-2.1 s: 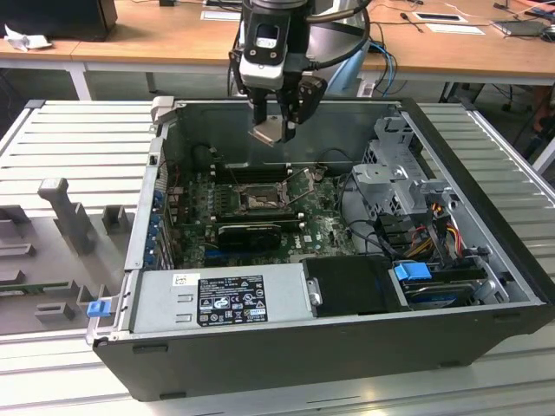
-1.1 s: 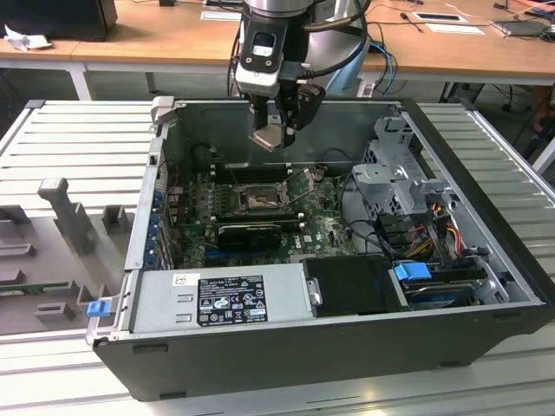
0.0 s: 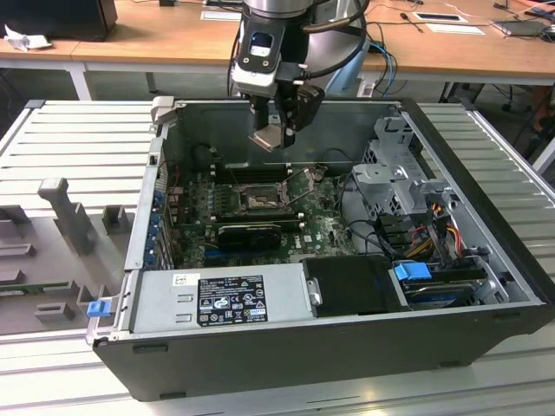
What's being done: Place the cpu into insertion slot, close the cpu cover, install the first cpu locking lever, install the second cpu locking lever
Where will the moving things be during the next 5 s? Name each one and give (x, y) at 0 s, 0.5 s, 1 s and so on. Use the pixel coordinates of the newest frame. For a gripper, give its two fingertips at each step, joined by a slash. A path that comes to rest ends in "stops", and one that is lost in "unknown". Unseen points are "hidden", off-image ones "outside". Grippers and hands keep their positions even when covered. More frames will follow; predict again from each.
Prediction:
gripper: (285, 147)/(264, 132) (285, 149)/(265, 134) (285, 150)/(266, 134) (285, 151)/(267, 134) (284, 151)/(268, 135) (284, 152)/(268, 135) (284, 152)/(268, 135) (283, 154)/(269, 137) (281, 158)/(270, 140) stops

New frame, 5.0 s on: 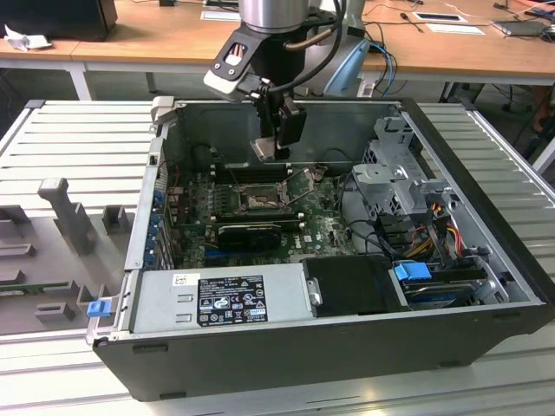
gripper: (280, 160)/(269, 142) (280, 160)/(269, 142) (280, 161)/(269, 143) (279, 162)/(270, 144) (278, 164)/(270, 146) (277, 166)/(269, 147) (276, 167)/(269, 148) (275, 167)/(268, 148) stops

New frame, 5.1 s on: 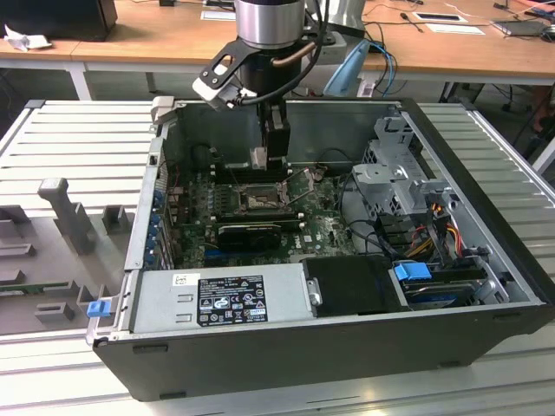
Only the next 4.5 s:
silver CPU chip: (265, 158) (265, 162) (265, 167) (265, 170) (265, 170) (265, 171) (265, 172) (265, 174) stops
gripper: (274, 170)/(270, 152) (273, 174)/(270, 155) (272, 180)/(269, 161) (272, 182)/(269, 163) (272, 183)/(269, 164) (272, 183)/(269, 164) (272, 184)/(269, 166) (272, 187)/(268, 168) stops

